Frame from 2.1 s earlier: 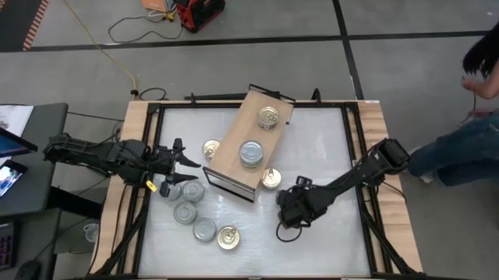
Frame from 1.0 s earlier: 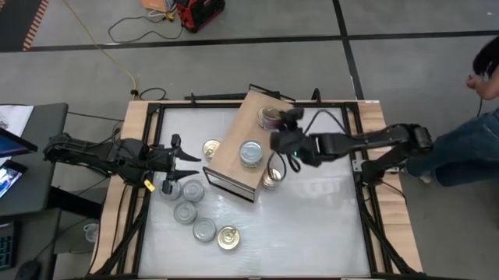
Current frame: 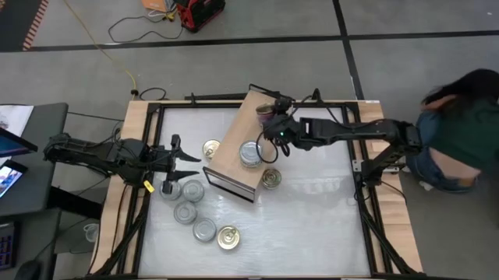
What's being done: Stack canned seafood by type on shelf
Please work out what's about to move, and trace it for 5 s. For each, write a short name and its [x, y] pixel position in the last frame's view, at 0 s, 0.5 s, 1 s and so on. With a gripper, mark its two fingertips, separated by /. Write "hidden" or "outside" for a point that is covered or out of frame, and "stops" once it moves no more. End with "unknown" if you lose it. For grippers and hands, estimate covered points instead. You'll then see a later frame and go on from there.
gold-lidded can with blue label: [271, 179] [271, 179] [271, 179] [271, 179] [271, 179] [271, 179] [280, 179] [289, 180] [291, 181] [290, 180] [295, 176]
robot's right gripper: [271, 117]/[272, 105] [274, 119]/[273, 105] [274, 121]/[272, 108] [277, 157]/[282, 144] [277, 174]/[285, 166] [277, 175]/[282, 171] [291, 173]/[291, 173] [307, 165]/[308, 163] [298, 191]/[302, 176] [292, 189]/[300, 174] [295, 186]/[298, 176]

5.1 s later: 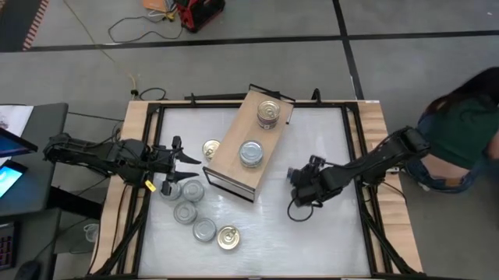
gold-lidded can with blue label: [296, 175] [282, 135] [273, 109] [270, 105] [268, 107] [269, 109] [270, 106] stops
robot's left gripper: [201, 164]/[200, 174] [201, 162]/[200, 171] [201, 161]/[200, 171] [201, 161]/[200, 171] [201, 161]/[200, 171] [201, 160]/[200, 170] [201, 160]/[200, 170] [201, 162]/[200, 172] [199, 176]/[196, 185] [200, 170]/[198, 179] [201, 176]/[199, 185]
robot's right gripper: [299, 180]/[302, 171] [290, 134]/[293, 125] [275, 112]/[276, 102] [272, 108]/[272, 98] [272, 113]/[272, 101] [271, 118]/[271, 105] [272, 117]/[272, 101] [271, 121]/[271, 105] [278, 152]/[285, 136] [278, 180]/[287, 166] [273, 184]/[284, 172]

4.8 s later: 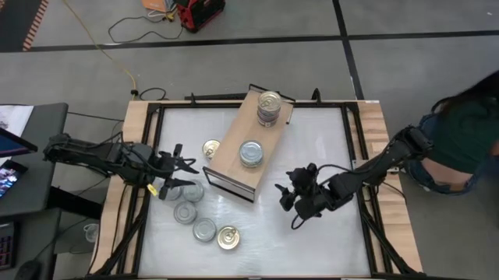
robot's left gripper: [200, 174]/[197, 183] [196, 174]/[194, 183] [193, 160]/[193, 168] [194, 145]/[195, 149] [192, 173]/[192, 177] [189, 192]/[188, 195] [187, 215]/[185, 219] [195, 228]/[194, 232] [209, 230]/[207, 234] [208, 225]/[207, 229] [208, 224]/[207, 228]
robot's right gripper: [275, 185]/[286, 173] [271, 183]/[282, 172] [268, 181]/[279, 169] [261, 183]/[270, 169] [269, 176]/[278, 160] [268, 177]/[278, 162] [263, 187]/[272, 172] [253, 204]/[262, 187] [237, 238]/[243, 225] [238, 233]/[245, 227] [240, 236]/[246, 231]

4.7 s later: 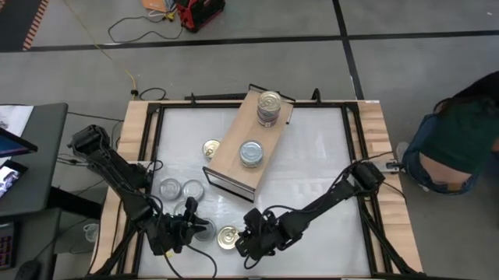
gold-lidded can with blue label: [228, 237] [229, 237] [230, 237] [237, 236] [242, 240] [239, 240] [239, 239] [240, 239] [241, 238] [245, 229] [235, 200]
robot's left gripper: [208, 225]/[207, 228] [208, 224]/[207, 228] [208, 224]/[207, 228] [208, 224]/[207, 228] [208, 228]/[206, 232] [210, 224]/[209, 229] [202, 227]/[201, 232] [192, 235]/[189, 239] [178, 261]/[174, 264] [176, 243]/[172, 247] [170, 229]/[166, 234]
robot's right gripper: [240, 235]/[246, 229] [239, 234]/[244, 230] [238, 235]/[242, 231] [250, 229]/[253, 227] [265, 219]/[267, 216] [248, 245]/[251, 230] [239, 246]/[242, 227] [238, 250]/[242, 231] [242, 244]/[244, 229] [248, 234]/[250, 222] [239, 203]/[242, 191]

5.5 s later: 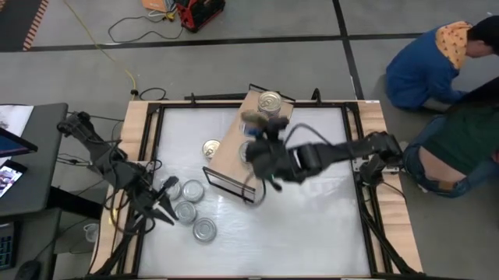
gold-lidded can with blue label: [253, 124] [264, 104] [269, 94] stops
robot's left gripper: [177, 221]/[174, 224] [179, 203]/[177, 206] [185, 190]/[184, 193] [185, 189]/[184, 192] [185, 190]/[184, 193] [185, 190]/[184, 194] [185, 190]/[184, 194] [180, 200]/[178, 203] [186, 192]/[185, 195] [189, 186]/[188, 190] [190, 185]/[189, 188]
robot's right gripper: [255, 129]/[259, 118] [269, 101]/[270, 91] [275, 95]/[275, 85] [269, 105]/[268, 92] [269, 108]/[268, 92] [272, 110]/[271, 95] [271, 111]/[271, 96] [265, 122]/[267, 106] [270, 165]/[277, 149] [273, 183]/[281, 171] [271, 163]/[279, 153]

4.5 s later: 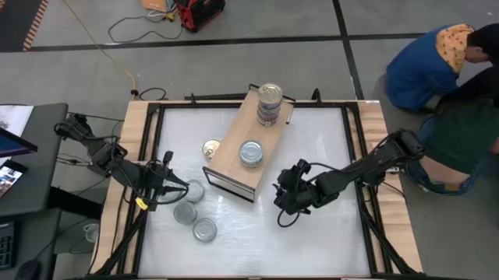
silver seafood can: [251, 153] [251, 153] [251, 153] [251, 153] [249, 153] [245, 153] stops
robot's right gripper: [273, 183]/[281, 171] [271, 163]/[279, 153] [259, 156]/[266, 146] [256, 154]/[263, 145] [247, 151]/[255, 142] [243, 151]/[251, 142] [245, 154]/[253, 144] [246, 156]/[253, 145] [240, 157]/[250, 144] [242, 160]/[251, 147] [248, 167]/[256, 153]

